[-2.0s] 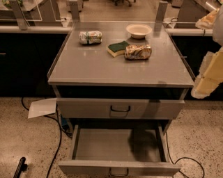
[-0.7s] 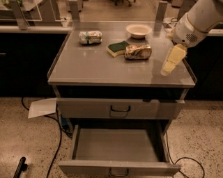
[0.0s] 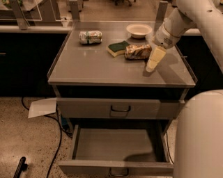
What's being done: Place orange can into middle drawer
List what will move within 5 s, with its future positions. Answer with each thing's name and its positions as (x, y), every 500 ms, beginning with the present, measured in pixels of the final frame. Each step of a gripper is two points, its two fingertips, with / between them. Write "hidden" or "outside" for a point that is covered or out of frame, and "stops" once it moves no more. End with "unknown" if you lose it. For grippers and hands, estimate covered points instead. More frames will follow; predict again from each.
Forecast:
orange can: (138, 52) (138, 52) (138, 52) (137, 52) (135, 53) (132, 54) (132, 54) (132, 54) (132, 54) (132, 54) (131, 55)
robot gripper: (149, 70)/(153, 41) (143, 65)/(146, 39) (144, 71)/(147, 44) (145, 73)/(147, 48) (144, 72)/(147, 50) (143, 69)/(146, 53) (145, 70)/(149, 47) (140, 69)/(144, 44) (134, 67)/(138, 42) (133, 65)/(135, 46) (132, 62)/(134, 49)

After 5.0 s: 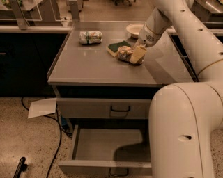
orange can: (131, 55) (133, 55) (140, 54) (147, 45) (147, 45) (145, 49) (144, 59) (155, 85) (162, 119) (160, 121) (149, 127)
robot gripper: (132, 62)/(134, 49) (134, 61)/(137, 48) (141, 60)/(144, 47) (147, 54)/(151, 39) (147, 56)/(152, 39) (144, 60)/(149, 43) (143, 71)/(148, 53) (152, 97)/(158, 80) (159, 131)/(165, 117) (157, 133)/(163, 119) (146, 138)/(151, 125)

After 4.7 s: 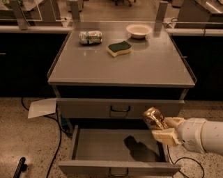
orange can: (157, 123) (145, 130) (138, 135) (135, 139) (133, 142) (132, 144) (132, 145) (131, 148) (131, 150) (132, 154) (133, 157)
robot gripper: (154, 134)/(160, 120) (142, 140)/(147, 128) (136, 144)/(141, 133) (133, 147)/(137, 136) (132, 149)/(136, 139) (131, 150)/(135, 140) (130, 151)/(134, 141) (129, 152)/(133, 143) (128, 154)/(133, 143) (127, 156)/(133, 143) (125, 158)/(133, 143)

